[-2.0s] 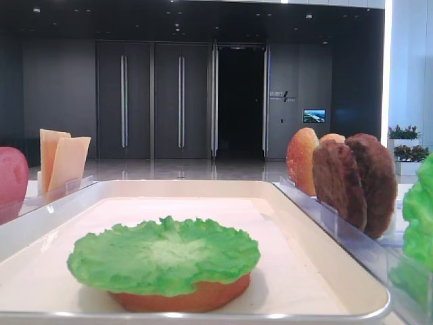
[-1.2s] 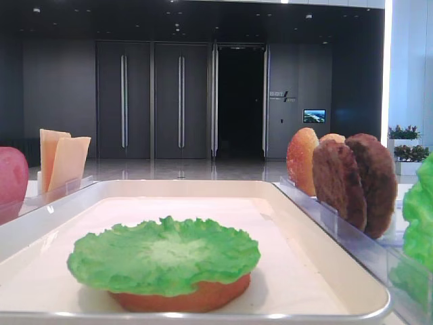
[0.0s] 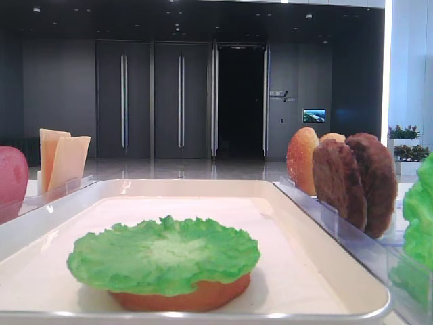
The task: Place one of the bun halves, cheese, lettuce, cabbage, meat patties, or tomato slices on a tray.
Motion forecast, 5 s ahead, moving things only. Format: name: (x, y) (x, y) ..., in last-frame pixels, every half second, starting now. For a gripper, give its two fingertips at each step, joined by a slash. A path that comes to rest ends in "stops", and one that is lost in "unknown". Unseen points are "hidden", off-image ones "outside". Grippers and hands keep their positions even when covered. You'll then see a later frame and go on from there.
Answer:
red tomato slice: (1, 189) (1, 189) (1, 189) (1, 189) (1, 189) (0, 189) (1, 181) (34, 118) (104, 90) (143, 117) (182, 144)
robot's left gripper: outside outside outside outside/(42, 115) outside/(43, 159) outside/(28, 187) outside (25, 95)/(31, 95) (109, 62)/(116, 57) (139, 68)/(145, 61) (174, 127)/(180, 120)

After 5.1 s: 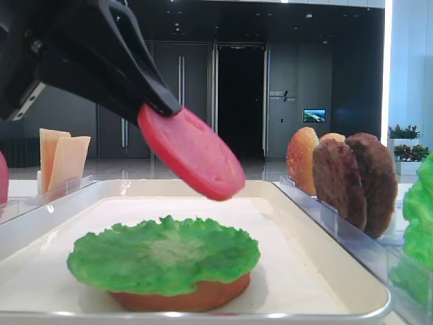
red tomato slice: (191, 150) (190, 175) (188, 192) (185, 198) (183, 200) (182, 201) (163, 224) (150, 244) stops
robot's left gripper: (177, 139)/(184, 132) (176, 172)/(183, 165) (175, 188)/(182, 181) (173, 190)/(180, 183) (172, 191)/(178, 185) (170, 193)/(176, 187) (116, 229)/(166, 191) (78, 160)/(132, 128) outside/(39, 65) outside outside

